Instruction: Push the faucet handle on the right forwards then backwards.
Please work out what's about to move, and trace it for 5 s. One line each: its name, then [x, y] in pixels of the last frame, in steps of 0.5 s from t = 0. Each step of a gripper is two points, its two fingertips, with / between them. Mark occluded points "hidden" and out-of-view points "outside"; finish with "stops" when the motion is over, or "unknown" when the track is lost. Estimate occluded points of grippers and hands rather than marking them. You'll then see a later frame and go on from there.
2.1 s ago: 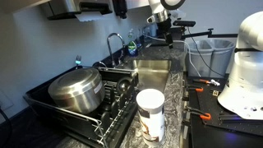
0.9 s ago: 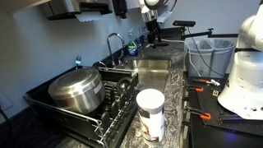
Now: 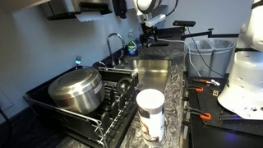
gripper: [155, 42]/[147, 47] [153, 45]/[142, 49] [148, 47]/[137, 48] [143, 45]/[133, 45] [142, 45]/[132, 45] [141, 46]/[131, 46] [134, 47]/[125, 46] [130, 50]/[122, 48] [129, 51]/[121, 49] [128, 53]/[121, 52] [124, 52]/[122, 52]

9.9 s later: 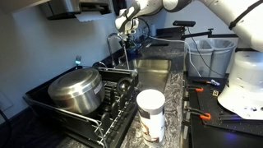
gripper: [126, 52]/[125, 51] [126, 52]/[125, 52] [126, 52]/[125, 52] [125, 51]/[124, 50] [123, 47]/[122, 47] [124, 44]/[123, 43] [129, 39]/[124, 38] [136, 37]/[126, 36] [142, 35]/[132, 36] [144, 35]/[134, 37] [144, 35]/[134, 37]

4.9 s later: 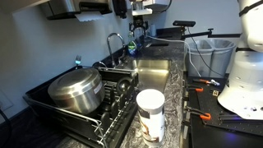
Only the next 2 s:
gripper: [144, 36]/[134, 37] [145, 34]/[136, 36] [148, 35]/[140, 36] [152, 36]/[145, 38] [155, 37]/[150, 39]

